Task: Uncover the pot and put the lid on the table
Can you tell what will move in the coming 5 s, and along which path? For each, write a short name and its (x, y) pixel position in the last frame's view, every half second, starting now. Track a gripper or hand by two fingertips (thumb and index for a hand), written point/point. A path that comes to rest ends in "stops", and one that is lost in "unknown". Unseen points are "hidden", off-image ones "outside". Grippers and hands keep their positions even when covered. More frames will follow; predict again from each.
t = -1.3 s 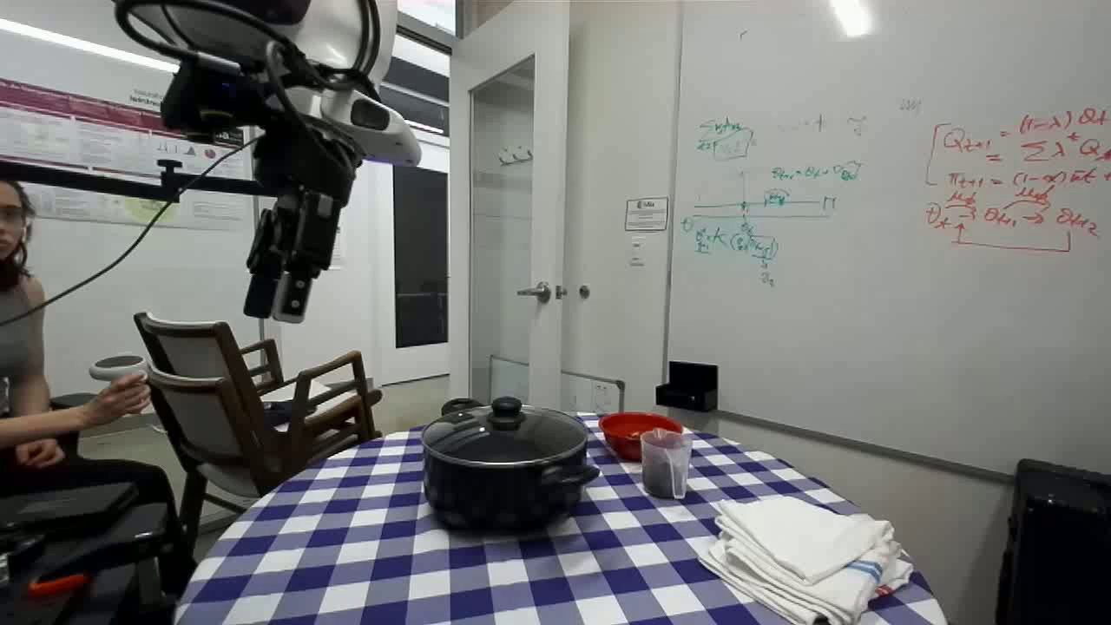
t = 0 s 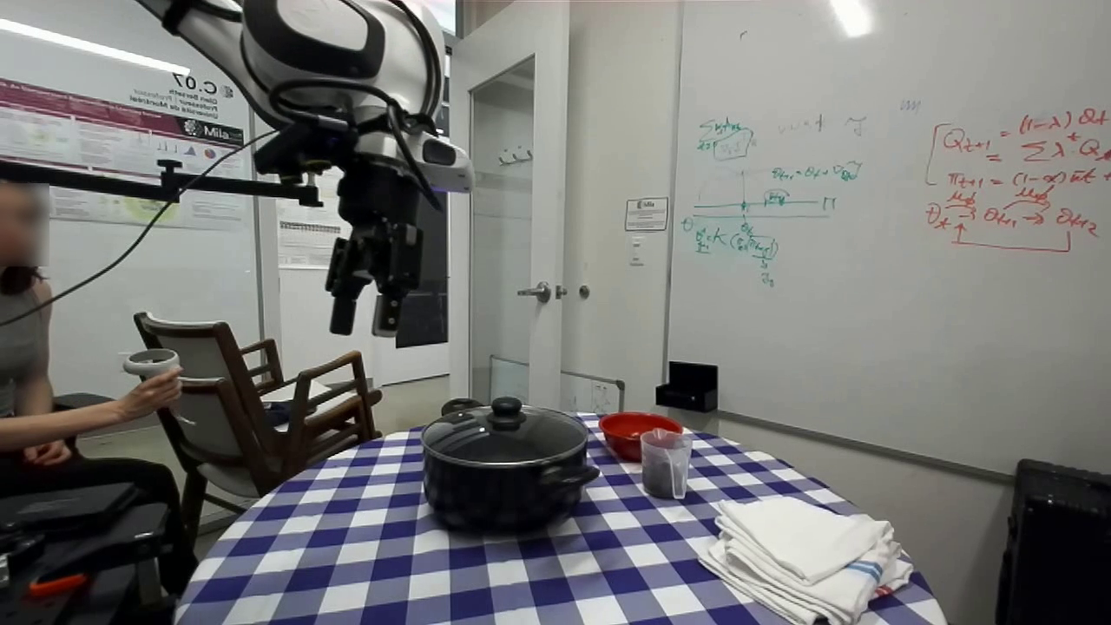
glass pot lid: (505, 432) (505, 432) (505, 432) (505, 432) (505, 432) (505, 432) (506, 431) (512, 425) (518, 418) (480, 428) (394, 456)
hand on the left: (50, 450)/(68, 455) (58, 437)/(74, 446) (71, 437)/(87, 448) (77, 437)/(92, 448) (82, 437)/(97, 448) (83, 437)/(99, 448) (83, 437)/(99, 448) (81, 437)/(97, 448) stops
hand on the right: (175, 368)/(181, 384) (220, 387)/(225, 401) (231, 410)/(234, 424) (214, 419)/(219, 431) (200, 429)/(205, 439) (203, 442)/(208, 453) (207, 443)/(213, 453) (186, 401)/(193, 413) (164, 360)/(174, 372) (121, 356)/(133, 368) (53, 392)/(69, 404)
gripper: (384, 337)/(343, 337) (479, 330)/(437, 332) (524, 354)/(484, 347) (536, 376)/(497, 366) (522, 389)/(485, 375) (513, 400)/(478, 385) (516, 422)/(481, 405) (518, 421)/(497, 411) (521, 417)/(502, 408) (527, 364)/(506, 358) (435, 370)/(421, 363)

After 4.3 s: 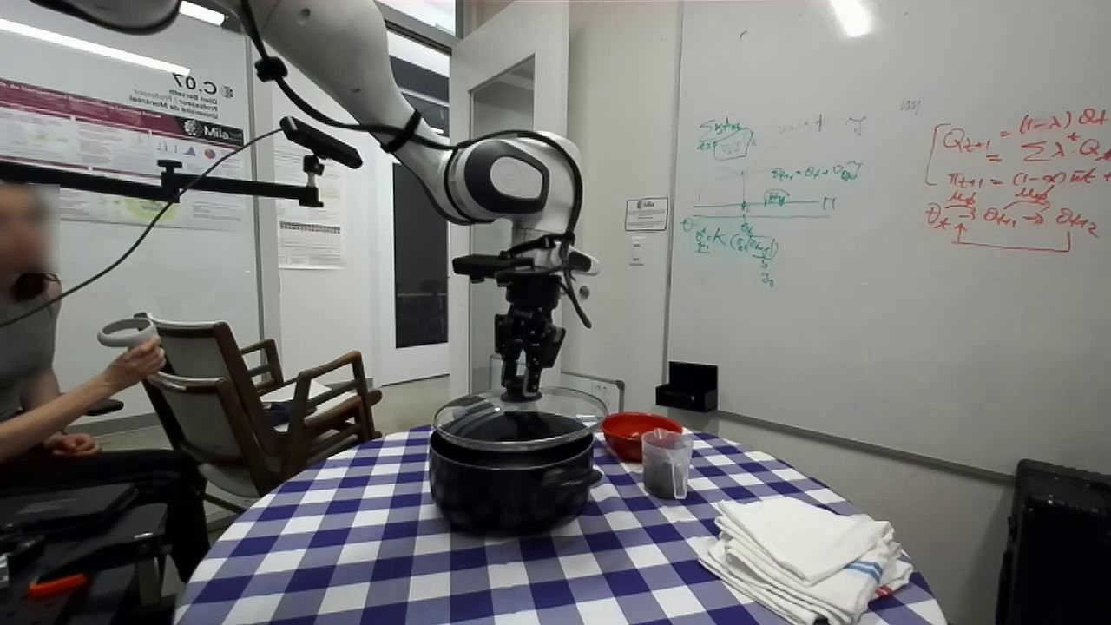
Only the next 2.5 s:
glass pot lid: (521, 415) (434, 443) (347, 470) (332, 537) (344, 589) (380, 599)
hand on the right: (153, 339)/(163, 351) (85, 375)/(99, 387) (17, 411)/(35, 424) (23, 449)/(32, 467) (30, 467)/(38, 484) (33, 474)/(46, 487)
gripper: (529, 397)/(509, 389) (497, 343)/(477, 339) (362, 436)/(358, 420) (327, 516)/(337, 489) (345, 577)/(361, 543) (378, 594)/(392, 559)

